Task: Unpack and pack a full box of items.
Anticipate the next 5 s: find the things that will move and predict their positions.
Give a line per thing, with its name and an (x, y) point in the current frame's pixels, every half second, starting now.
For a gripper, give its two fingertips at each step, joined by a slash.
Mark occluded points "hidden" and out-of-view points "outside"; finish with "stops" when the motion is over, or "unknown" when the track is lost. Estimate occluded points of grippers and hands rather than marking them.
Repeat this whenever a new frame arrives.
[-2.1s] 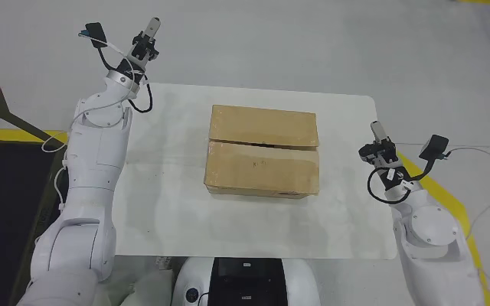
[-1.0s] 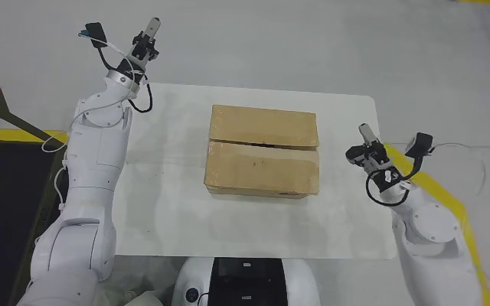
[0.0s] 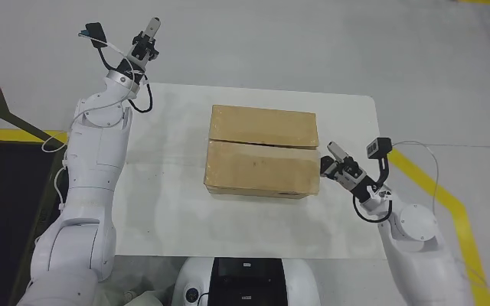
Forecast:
brown cardboard box: (263, 151) (263, 152) (261, 154) (258, 161) (256, 168) (257, 167) (259, 163) (261, 167) stops
robot's right gripper: (331, 143)/(317, 161) (346, 142)/(321, 158) (347, 161)/(314, 175) (326, 196)/(300, 206) (292, 220)/(282, 234) (278, 222)/(284, 237) (290, 197)/(296, 215) (301, 188)/(299, 208) (335, 159)/(328, 174) (349, 146)/(341, 162) (349, 146)/(341, 162)

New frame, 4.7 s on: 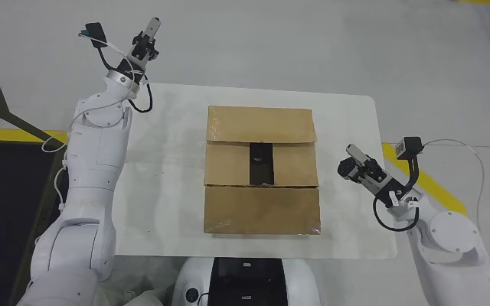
brown cardboard box: (262, 169) (262, 169) (262, 169) (262, 169) (262, 169) (262, 169) (262, 169) (262, 169) (261, 162) (260, 155) (260, 151)
robot's left gripper: (152, 41)/(157, 20) (162, 45)/(161, 24) (200, 79)/(186, 66) (206, 89)/(188, 77) (225, 112)/(205, 102) (238, 155)/(226, 146) (232, 166)/(226, 154) (227, 146)/(223, 126) (224, 107)/(207, 83) (232, 83)/(213, 56) (229, 69)/(219, 41)

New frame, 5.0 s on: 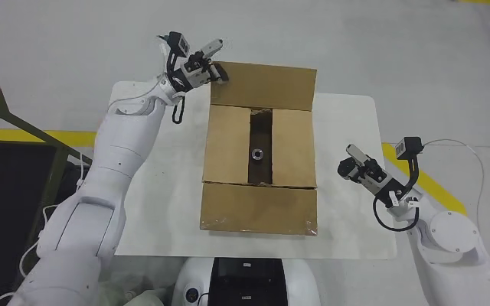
brown cardboard box: (260, 151) (260, 155) (260, 164) (262, 155) stops
robot's left gripper: (229, 69)/(219, 41) (225, 83)/(226, 59) (220, 96)/(226, 74) (204, 57)/(204, 37) (186, 51)/(171, 35) (168, 91)/(149, 84) (166, 94)/(147, 88) stops
robot's right gripper: (349, 146)/(341, 162) (349, 146)/(341, 162) (349, 146)/(341, 162) (349, 146)/(341, 162) (349, 146)/(341, 162) (349, 146)/(341, 162) (349, 146)/(341, 162) (350, 146)/(341, 162) (306, 141)/(303, 158) (262, 151)/(263, 169) (254, 156)/(257, 172)

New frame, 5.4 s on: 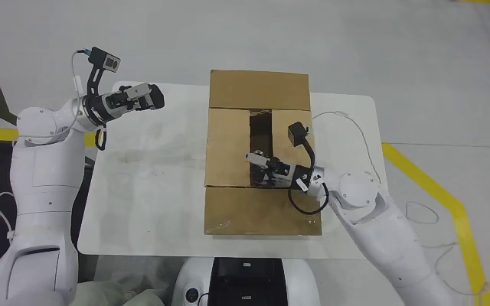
robot's left gripper: (166, 94)/(147, 88) (166, 94)/(147, 88) (166, 94)/(147, 88) (166, 94)/(147, 88) (177, 105)/(159, 101) (182, 124)/(181, 120) (191, 143)/(199, 148) (200, 138)/(211, 140) (203, 109)/(210, 108) (244, 118)/(258, 122) (249, 120)/(264, 125)
robot's right gripper: (247, 156)/(254, 170) (235, 160)/(240, 176) (220, 149)/(220, 165) (186, 157)/(195, 166) (170, 165)/(188, 171) (183, 154)/(202, 160) (234, 150)/(248, 158) (265, 159)/(271, 165) (275, 169)/(278, 175) (286, 187)/(285, 190) (288, 188)/(287, 191)

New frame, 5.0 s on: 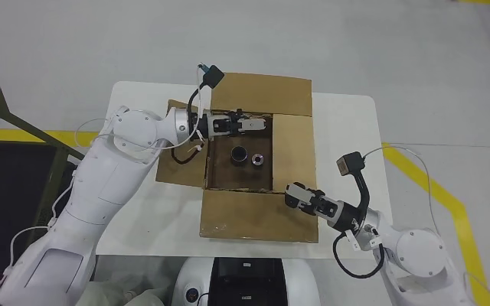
robot's left gripper: (249, 120)/(264, 125) (260, 113)/(282, 111) (278, 131)/(305, 133) (272, 135)/(301, 137) (280, 111)/(300, 105) (272, 132)/(297, 128) (282, 108)/(299, 103) (294, 109)/(304, 100) (269, 95)/(278, 96) (218, 113)/(223, 116) (167, 106)/(172, 101)
robot's right gripper: (288, 188)/(287, 191) (286, 197)/(282, 199) (268, 213)/(269, 214) (259, 215)/(263, 218) (256, 210)/(264, 216) (256, 204)/(264, 213) (259, 198)/(266, 211) (284, 170)/(282, 185) (305, 163)/(305, 171) (336, 150)/(338, 162) (336, 150)/(342, 166)

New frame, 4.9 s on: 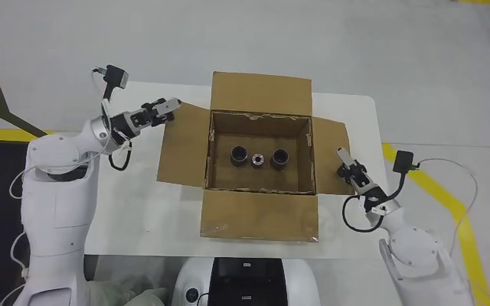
robot's left gripper: (176, 107)/(178, 103) (143, 96)/(150, 87) (133, 86)/(128, 76) (129, 81)/(117, 69) stops
robot's right gripper: (339, 149)/(344, 165) (323, 150)/(329, 166) (313, 150)/(317, 166) (318, 145)/(324, 158) (284, 150)/(302, 152) (245, 173)/(274, 163) (237, 170)/(272, 153) (237, 171)/(272, 153) (243, 170)/(278, 147) (250, 163)/(282, 146) (254, 157)/(291, 140)

